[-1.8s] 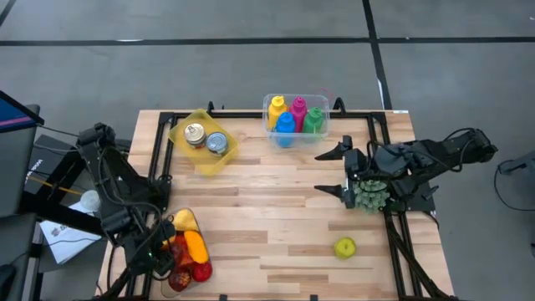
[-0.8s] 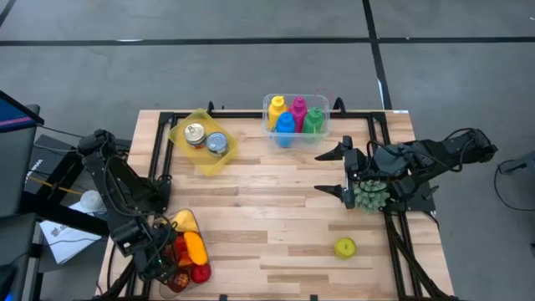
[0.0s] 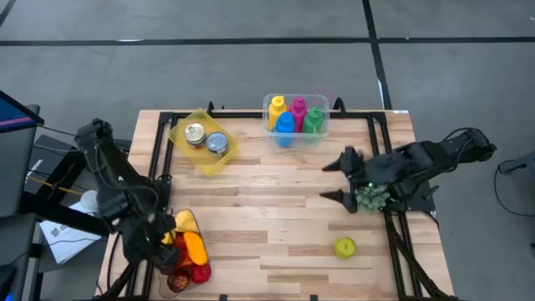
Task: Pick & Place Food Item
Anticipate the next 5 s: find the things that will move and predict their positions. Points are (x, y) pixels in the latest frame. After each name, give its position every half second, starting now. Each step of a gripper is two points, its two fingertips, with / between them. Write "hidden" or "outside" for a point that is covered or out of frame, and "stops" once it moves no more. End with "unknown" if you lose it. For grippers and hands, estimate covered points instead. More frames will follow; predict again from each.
green apple: (344, 247) (344, 247) hidden hidden hidden (348, 235) (349, 235) (333, 232) (307, 199) (295, 185) (292, 181)
robot's left gripper: (160, 258)/(172, 266) (187, 235)/(196, 239) (190, 234)/(199, 238) (190, 234)/(199, 238) (192, 230)/(201, 234) (195, 225)/(203, 228) (197, 221)/(205, 223) (204, 210)/(212, 211) (224, 196)/(233, 193) (276, 179)/(278, 173) (284, 176)/(285, 178)
robot's right gripper: (319, 194)/(321, 171) (345, 243)/(345, 219) (342, 252)/(341, 229) (347, 252)/(347, 231) (353, 245)/(355, 223) (346, 238)/(346, 216) (346, 236)/(347, 215) (338, 242)/(337, 225) (304, 211)/(306, 189) (289, 194)/(293, 170) (289, 193)/(292, 170)

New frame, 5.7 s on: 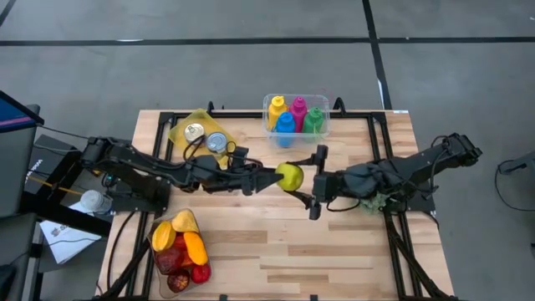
green apple: (289, 176) (289, 178) (289, 178) (287, 169) (286, 165) (288, 165) (288, 159) (289, 178) (252, 224) (206, 275) (191, 268)
robot's left gripper: (285, 173)/(284, 177) (285, 176)/(284, 181) (286, 179)/(283, 181) (286, 177)/(283, 171) (285, 174)/(282, 166) (286, 172)/(283, 166) (286, 168)/(284, 162) (287, 170)/(286, 166) (262, 252)/(261, 252) (203, 273)/(209, 279) (177, 262)/(186, 271)
robot's right gripper: (282, 185)/(286, 161) (280, 181)/(283, 157) (281, 186)/(284, 162) (281, 175)/(285, 153) (275, 173)/(279, 150) (274, 172)/(281, 143) (277, 171)/(285, 143) (295, 179)/(305, 148) (335, 192)/(342, 160) (330, 193)/(338, 163) (326, 194)/(335, 165)

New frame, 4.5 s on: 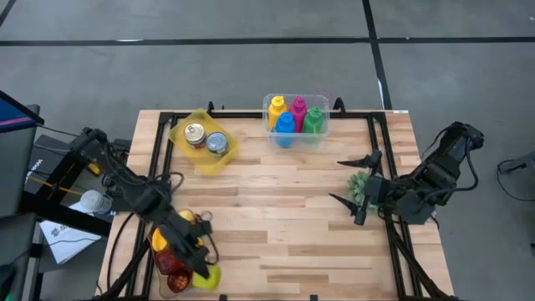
green apple: (206, 275) (191, 268) stops
robot's left gripper: (203, 273)/(209, 279) (177, 262)/(186, 271) (182, 264)/(192, 275) (183, 266)/(193, 278) (184, 265)/(196, 279) (196, 189)/(197, 191) (187, 174)/(187, 174) (183, 164)/(183, 165) (166, 183)/(164, 184) (165, 204)/(163, 205) (187, 186)/(186, 187)
robot's right gripper: (330, 193)/(338, 163) (326, 194)/(335, 165) (325, 192)/(334, 164) (325, 193)/(334, 165) (325, 194)/(333, 166) (354, 155)/(360, 134) (385, 120)/(386, 119) (389, 117)/(389, 117) (380, 131)/(380, 131) (383, 125)/(383, 125) (370, 142)/(370, 142)

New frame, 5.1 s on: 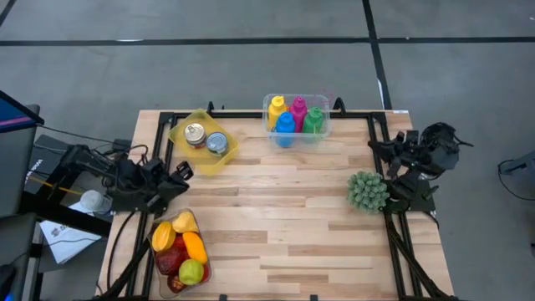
robot's left gripper: (188, 187)/(187, 188) (192, 189)/(191, 191) (187, 192)/(186, 193) (197, 180)/(196, 181) (210, 182)/(209, 184) (213, 185)/(213, 186) (206, 189)/(206, 191) stops
robot's right gripper: (369, 143)/(369, 143) (359, 162)/(359, 162) (360, 167)/(360, 167) (348, 164)/(348, 164) (342, 164)/(342, 164) stops

